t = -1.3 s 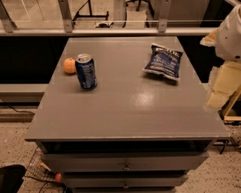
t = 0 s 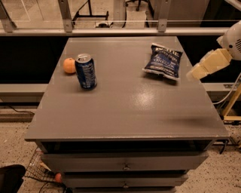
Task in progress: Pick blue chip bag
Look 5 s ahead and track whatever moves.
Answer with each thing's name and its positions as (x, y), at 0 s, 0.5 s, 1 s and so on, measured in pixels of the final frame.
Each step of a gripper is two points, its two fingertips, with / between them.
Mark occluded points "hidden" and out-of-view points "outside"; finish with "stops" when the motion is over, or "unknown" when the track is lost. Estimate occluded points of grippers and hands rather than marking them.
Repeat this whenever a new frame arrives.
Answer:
robot gripper: (189, 77)/(201, 61) (182, 64)/(191, 55) (177, 60)/(185, 52) (172, 60)/(179, 51) (162, 59)/(171, 50) (155, 61)/(165, 52) (151, 65)/(161, 54) (148, 69)/(157, 58) (149, 69)/(156, 60) (150, 68)/(156, 61) (152, 67)/(156, 62)

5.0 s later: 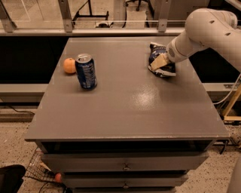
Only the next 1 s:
blue chip bag: (162, 61) (165, 58) (171, 51)
robot gripper: (152, 67)/(156, 62) (154, 65)/(158, 60) (163, 58)/(166, 53)

